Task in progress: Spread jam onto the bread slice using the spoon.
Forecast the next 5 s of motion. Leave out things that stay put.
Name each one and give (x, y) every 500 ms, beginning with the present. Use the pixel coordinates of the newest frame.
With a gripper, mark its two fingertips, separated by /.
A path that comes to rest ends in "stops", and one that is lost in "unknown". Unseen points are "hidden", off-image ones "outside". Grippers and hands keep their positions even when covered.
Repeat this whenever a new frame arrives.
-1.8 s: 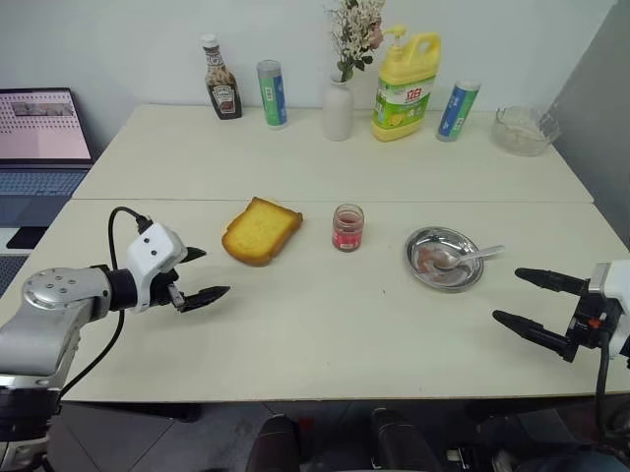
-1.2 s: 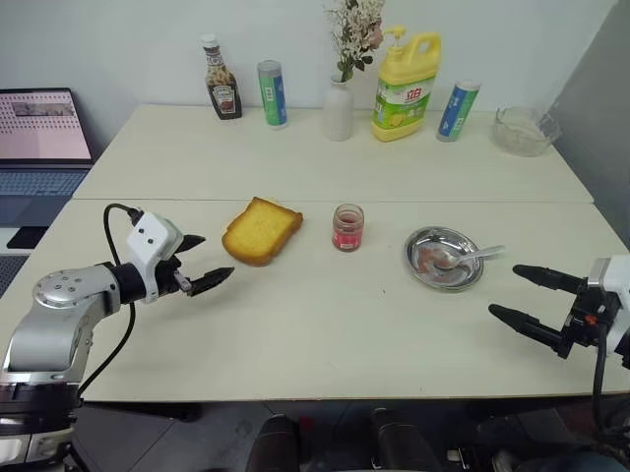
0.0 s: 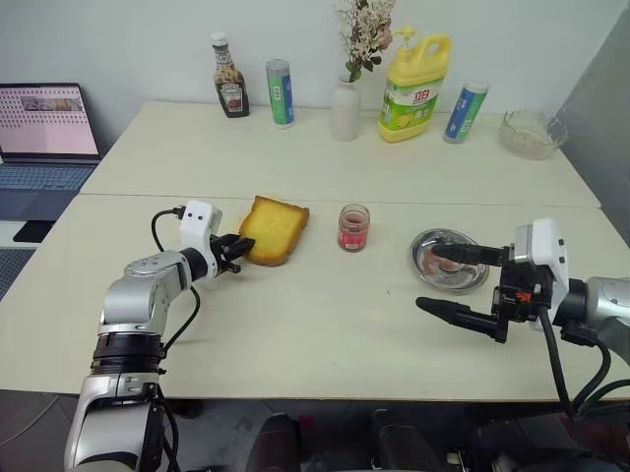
toasted bread slice: (274, 230) (283, 241) (308, 295) (332, 313) (335, 308) stops
left gripper: (255, 242)/(246, 246) (258, 245)/(253, 250) (275, 291)/(271, 296) (302, 310)/(292, 305) (309, 311)/(289, 291) (289, 300)/(263, 277) (301, 281)/(285, 232) (349, 275)/(346, 213) (367, 292)/(369, 232) (373, 296)/(375, 236) (373, 296)/(374, 236)
right gripper: (415, 301)/(431, 250) (419, 298)/(434, 248) (429, 318)/(440, 265) (437, 344)/(443, 288) (437, 347)/(442, 291) (439, 342)/(444, 285) (459, 283)/(490, 245) (519, 257)/(563, 252) (505, 246)/(508, 254) (485, 236)/(491, 250) (481, 231)/(487, 247)

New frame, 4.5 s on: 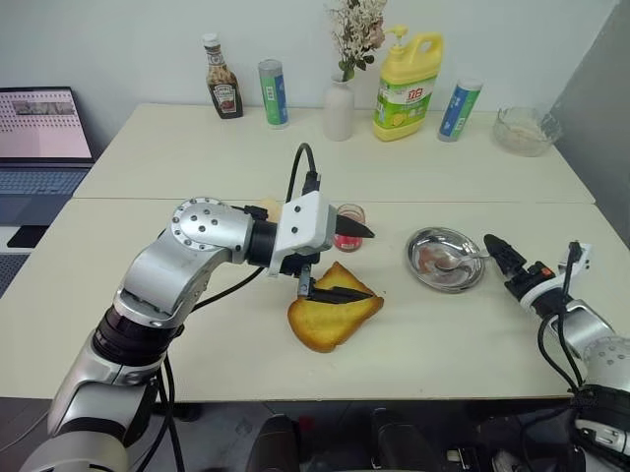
metal spoon: (466, 258) (466, 258) (466, 254) (463, 206) (376, 174) (361, 193) (354, 215) (354, 217) (352, 217) (355, 212) (359, 207)
left gripper: (373, 296)/(375, 236) (373, 296)/(374, 236) (369, 290)/(369, 233) (321, 265)/(304, 218) (299, 257)/(274, 217) (305, 265)/(280, 223) (303, 264)/(277, 222) (304, 266)/(280, 226) stops
right gripper: (485, 236)/(491, 250) (481, 231)/(487, 247) (488, 232)/(492, 243) (490, 176)/(493, 187) (381, 137)/(385, 145) (356, 165)/(361, 172) (341, 196)/(345, 191) (345, 200)/(349, 196) (345, 197)/(350, 201) (355, 189)/(360, 194) (366, 181)/(370, 187)

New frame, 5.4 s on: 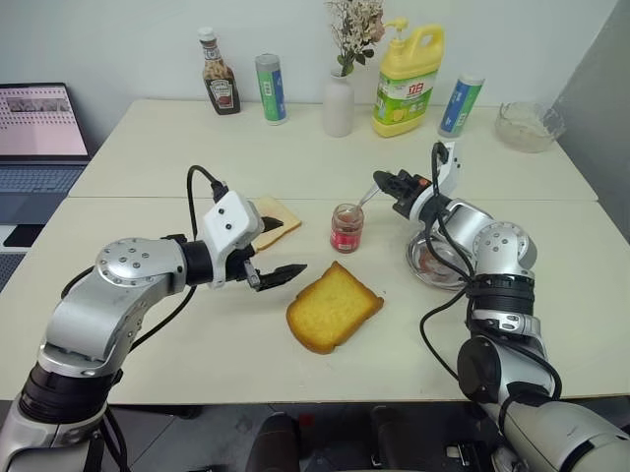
metal spoon: (361, 203) (353, 202) (348, 207) (348, 218) (348, 218) (353, 211) (355, 206) (357, 203) (361, 200) (355, 215) (339, 243)
left gripper: (307, 265)/(285, 223) (307, 264)/(283, 223) (307, 262)/(283, 222) (308, 261)/(284, 221) (310, 264)/(286, 222) (309, 264)/(286, 223) (308, 264)/(286, 224) (308, 265)/(285, 224) (309, 265)/(286, 224) (302, 286)/(281, 243) (292, 321)/(273, 274)
right gripper: (374, 174)/(378, 182) (353, 175)/(358, 176) (337, 185)/(343, 180) (335, 201)/(340, 195) (341, 199)/(346, 199) (354, 187)/(359, 193) (363, 179)/(367, 187) (367, 177)/(371, 185) (376, 171)/(379, 180) (368, 183)/(372, 192) (347, 208)/(351, 217)

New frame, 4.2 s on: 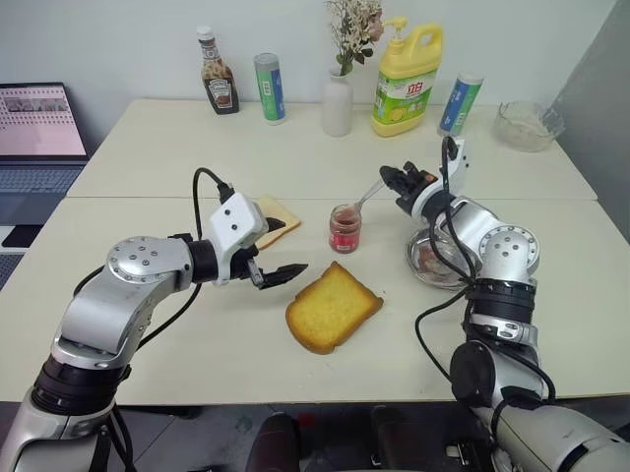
metal spoon: (364, 199) (349, 227) (333, 255) (328, 279) (340, 279) (346, 271) (335, 278) (344, 301) (335, 294) (327, 287) (328, 290)
left gripper: (309, 265)/(286, 224) (298, 300)/(278, 256) (287, 335)/(269, 287) (278, 357)/(262, 308) (285, 351)/(269, 302) (289, 347)/(273, 297) (290, 345)/(273, 295) (292, 346)/(276, 297) stops
right gripper: (380, 167)/(384, 177) (360, 193)/(363, 202) (339, 219)/(343, 227) (326, 247)/(330, 252) (329, 257)/(334, 253) (340, 247)/(345, 245) (348, 243)/(352, 252) (355, 268)/(359, 276) (347, 261)/(351, 269) (339, 254)/(342, 263) (338, 257)/(343, 264)

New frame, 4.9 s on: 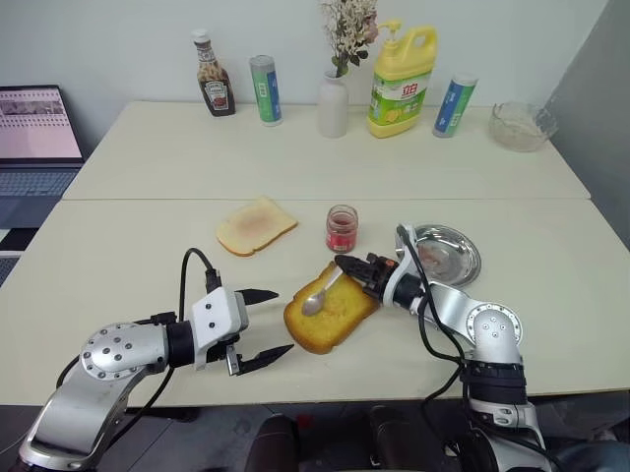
metal spoon: (325, 290) (340, 289) (356, 287) (367, 272) (394, 261) (455, 252) (476, 247) (464, 252) stops
left gripper: (294, 344)/(280, 295) (295, 344)/(280, 294) (295, 343)/(280, 293) (297, 342)/(284, 291) (320, 333)/(308, 281) (367, 316)/(358, 262) (395, 301)/(386, 246) (398, 298)/(388, 244) stops
right gripper: (335, 258)/(340, 265) (351, 256)/(356, 264) (368, 255)/(372, 263) (378, 239)/(383, 247) (410, 229)/(414, 237) (477, 225)/(480, 234) (498, 222)/(501, 231) (479, 226)/(483, 237) (463, 237)/(482, 244) (467, 235)/(498, 235) (478, 223)/(518, 217)

